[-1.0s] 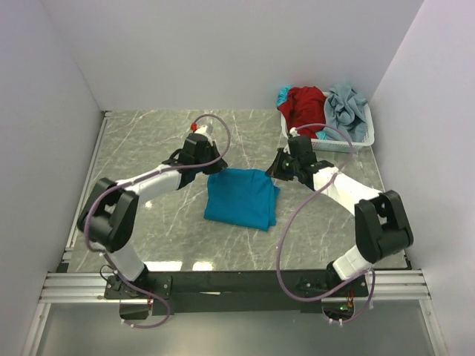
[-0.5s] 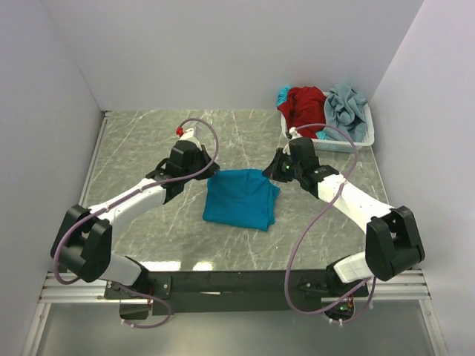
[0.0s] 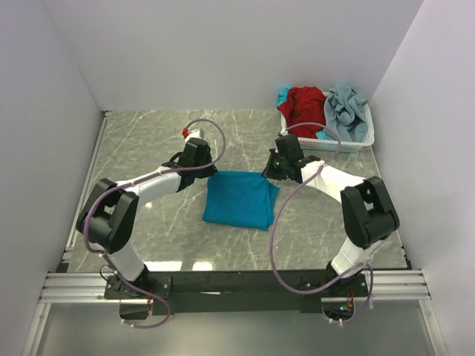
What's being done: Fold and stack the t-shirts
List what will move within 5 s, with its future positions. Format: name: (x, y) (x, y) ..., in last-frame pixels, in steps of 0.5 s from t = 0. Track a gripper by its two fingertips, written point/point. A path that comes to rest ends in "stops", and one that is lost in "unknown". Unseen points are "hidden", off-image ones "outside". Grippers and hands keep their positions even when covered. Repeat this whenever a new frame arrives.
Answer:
teal folded t-shirt: (240, 199) (240, 199) (240, 199) (240, 199) (240, 199) (241, 199) (264, 194) (298, 188) (326, 180) (337, 176) (338, 177)
robot's left gripper: (215, 167)/(215, 167) (205, 166)/(225, 160) (191, 168)/(211, 161) (184, 193)/(203, 184) (184, 197)/(202, 188) (184, 197)/(202, 188) (179, 193)/(197, 184) (179, 193)/(198, 185) (175, 191)/(195, 182) stops
robot's right gripper: (264, 174)/(264, 174) (256, 169)/(275, 174) (272, 168)/(292, 173) (278, 191)/(298, 196) (252, 201)/(272, 203) (260, 205)/(272, 206) (289, 199)/(292, 199) (319, 188)/(321, 188) (351, 181)/(353, 181) (354, 173)/(376, 174) (333, 154)/(357, 160)

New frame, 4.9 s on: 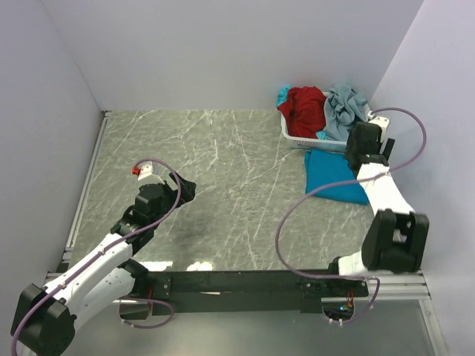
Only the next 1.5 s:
robot's right gripper: (356, 154)/(380, 160) (316, 181)/(338, 183) (319, 191)/(341, 189) (319, 171)/(344, 174)

